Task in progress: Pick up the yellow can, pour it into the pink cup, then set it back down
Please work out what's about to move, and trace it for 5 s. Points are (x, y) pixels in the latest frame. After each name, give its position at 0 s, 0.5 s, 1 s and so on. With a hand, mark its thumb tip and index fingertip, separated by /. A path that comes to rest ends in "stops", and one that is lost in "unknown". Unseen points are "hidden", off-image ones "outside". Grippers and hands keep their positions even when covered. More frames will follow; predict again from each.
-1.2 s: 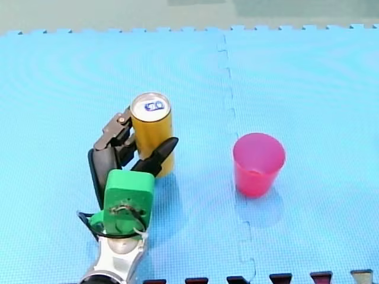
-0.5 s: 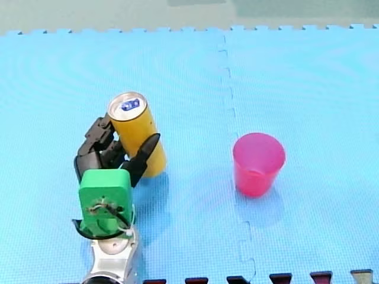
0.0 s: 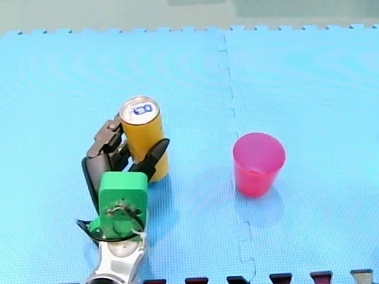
yellow can: (145, 140) (151, 146) (154, 150) (156, 152) (158, 153) (156, 154) (151, 153) stops
black robot hand: (168, 140)/(134, 111) (173, 146)/(140, 116) (175, 149)/(143, 120) (176, 150)/(144, 121) (180, 154)/(146, 117) (180, 155)/(134, 108) (180, 151)/(116, 98) (173, 145)/(104, 100) (161, 146)/(94, 107) (157, 162)/(92, 118) (162, 189)/(105, 138)

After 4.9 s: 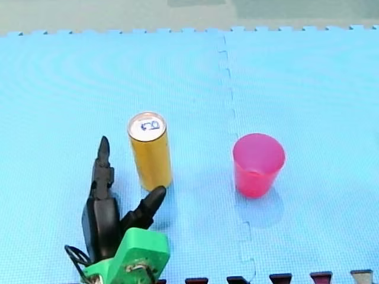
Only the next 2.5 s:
black robot hand: (163, 188)/(104, 137) (161, 193)/(107, 140) (158, 191)/(106, 140) (158, 189)/(106, 136) (154, 184)/(103, 129) (152, 180)/(102, 124)

